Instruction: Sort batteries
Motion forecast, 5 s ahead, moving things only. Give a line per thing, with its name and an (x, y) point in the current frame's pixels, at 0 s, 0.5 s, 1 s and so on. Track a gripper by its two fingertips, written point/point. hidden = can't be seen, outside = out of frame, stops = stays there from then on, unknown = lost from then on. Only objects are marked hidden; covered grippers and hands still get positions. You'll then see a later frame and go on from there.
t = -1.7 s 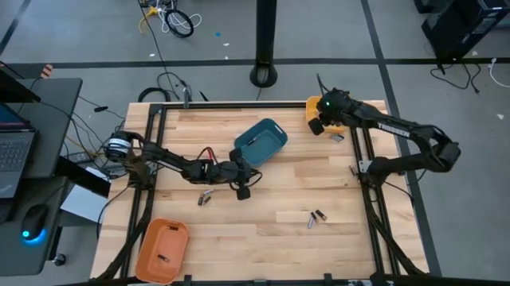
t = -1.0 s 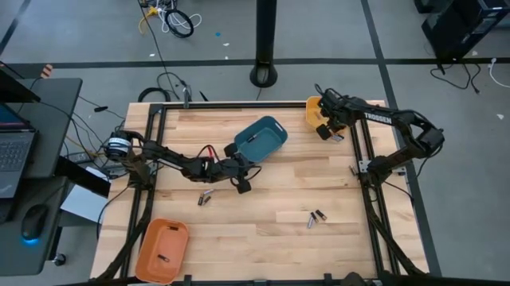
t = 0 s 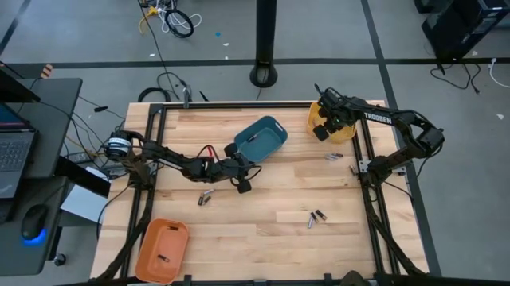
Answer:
light blue battery: (329, 158) (326, 168) (324, 176) (321, 183) (320, 186) (320, 188) (319, 189) (318, 190) (317, 192) stops
light blue battery: (333, 156) (331, 167) (330, 176) (328, 181) (328, 184) (327, 187) stops
black and copper battery: (338, 155) (337, 166) (336, 174) (335, 180) hidden hidden hidden (332, 189) hidden hidden hidden
black and copper battery: (352, 170) (352, 170) (352, 170) (352, 170) hidden hidden hidden (349, 177) stops
robot's left gripper: (254, 163)/(255, 165) (254, 163)/(255, 165) (255, 163)/(256, 165) (260, 168)/(260, 170) (262, 173)/(262, 175) stops
robot's right gripper: (330, 128)/(331, 127) (329, 121)/(333, 120) (329, 119)/(333, 117) (326, 146)/(327, 146) (346, 169)/(347, 168) (350, 166)/(351, 166) (353, 167)/(353, 166) (337, 170)/(338, 169) (345, 182)/(347, 174) (346, 184)/(347, 177) (346, 182)/(347, 179)

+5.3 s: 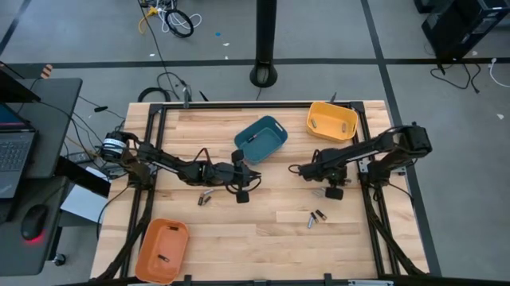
black and copper battery: hidden (331, 169) (331, 166) (331, 161) (331, 155) (331, 149) (331, 145) (331, 142) (331, 142) hidden hidden
black and copper battery: (347, 180) hidden hidden hidden hidden hidden (262, 135) stops
robot's left gripper: (261, 174)/(261, 176) (263, 177)/(263, 177) (257, 170)/(257, 170) (250, 164)/(250, 164) (248, 160)/(249, 161) (254, 168)/(254, 168) (259, 171)/(259, 172) (252, 162)/(252, 163) (243, 156)/(244, 156) (250, 174)/(250, 174) (242, 159)/(242, 159)
robot's right gripper: (341, 181)/(341, 179) (313, 178)/(314, 175) (267, 145)/(268, 142) (269, 140)/(270, 139) (266, 137)/(267, 136) (263, 138)/(267, 132) (288, 126)/(288, 125) (289, 140)/(289, 140) (279, 150)/(279, 150) (287, 137)/(287, 137) (283, 146)/(283, 146)

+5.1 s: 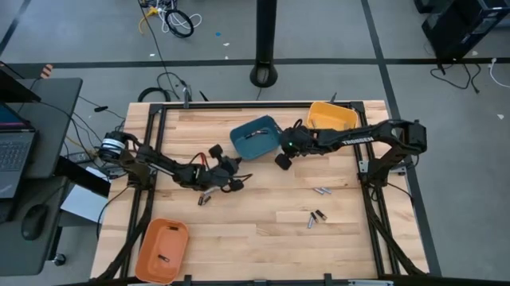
robot's left gripper: (241, 158)/(242, 158) (246, 164)/(247, 165) (241, 150)/(241, 150) (237, 145)/(237, 146) (242, 156)/(242, 156) (241, 156)/(241, 156) (240, 155)/(240, 155) (241, 158)/(241, 158) stops
robot's right gripper: (282, 149)/(282, 149) (285, 150)/(285, 150) (289, 141)/(289, 140) (307, 146)/(307, 146) (333, 150)/(333, 150) (346, 142)/(347, 142) (344, 136)/(344, 136) (343, 166)/(343, 165) (351, 176)/(351, 175) stops

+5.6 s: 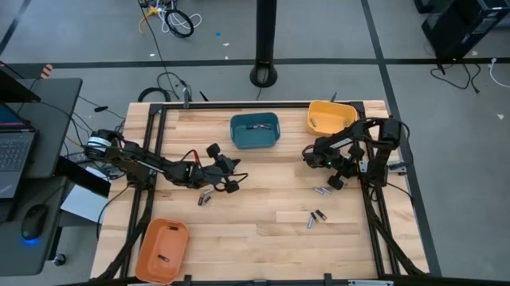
robot's left gripper: (240, 160)/(240, 161) (240, 160)/(240, 161) (240, 160)/(240, 161) (240, 161)/(240, 161) (241, 166)/(241, 166) (241, 166)/(241, 166) (241, 167)/(241, 167) (241, 167)/(241, 168) (241, 167)/(241, 168) (241, 167)/(241, 168) (246, 169)/(246, 170)
robot's right gripper: (358, 175)/(358, 174) (359, 173)/(359, 173) (349, 173)/(349, 173) (323, 173)/(324, 173) (311, 177)/(311, 177) (314, 175)/(314, 172) (322, 181)/(319, 174) (318, 182)/(315, 176) (314, 179)/(314, 176) (312, 180)/(312, 177) (308, 180)/(308, 179)

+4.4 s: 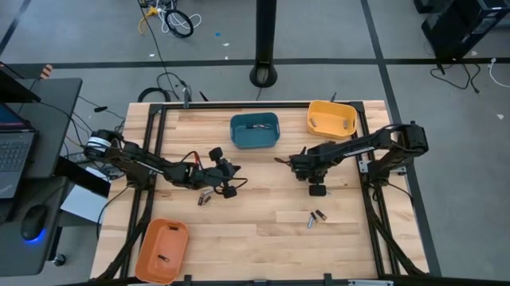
black and copper battery: hidden hidden hidden (269, 179) (267, 179) (265, 180) (266, 181) (266, 182) (263, 184) (249, 187) (235, 191)
robot's left gripper: (241, 167)/(241, 168) (244, 168)/(244, 168) (250, 172)/(250, 172) (256, 179)/(256, 179) (259, 176)/(259, 183) (264, 176)/(263, 187) (270, 178)/(269, 188) (270, 183)/(270, 185) (270, 182)/(269, 184) (266, 180)/(265, 183) (240, 186)/(240, 188)
robot's right gripper: (312, 180)/(312, 177) (310, 181)/(310, 179) (295, 182)/(295, 180) (274, 179)/(274, 177) (265, 182)/(265, 179) (264, 181)/(264, 178) (265, 183)/(265, 180) (265, 184)/(265, 181) (264, 186)/(264, 179) (266, 184)/(267, 174) (272, 180)/(273, 170)

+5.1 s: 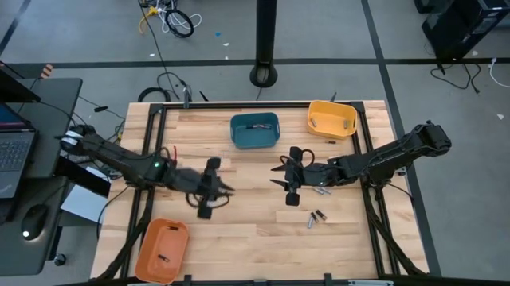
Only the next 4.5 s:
black and copper battery: (233, 192) hidden hidden hidden hidden hidden (160, 268) stops
robot's left gripper: (234, 192)/(233, 195) (204, 234)/(204, 236) (170, 263)/(170, 266) (165, 254)/(165, 256) (175, 248)/(175, 250) (173, 248)/(173, 258) (188, 239)/(189, 244) (212, 201)/(212, 202) (214, 190)/(214, 192) (212, 186)/(213, 193)
robot's right gripper: (271, 179)/(272, 170) (270, 178)/(271, 168) (268, 180)/(270, 171) (266, 183)/(267, 174) (267, 186)/(268, 176) (267, 189)/(268, 180) (275, 190)/(275, 182) (279, 188)/(279, 187) (283, 193)/(283, 191) (283, 193)/(283, 191)

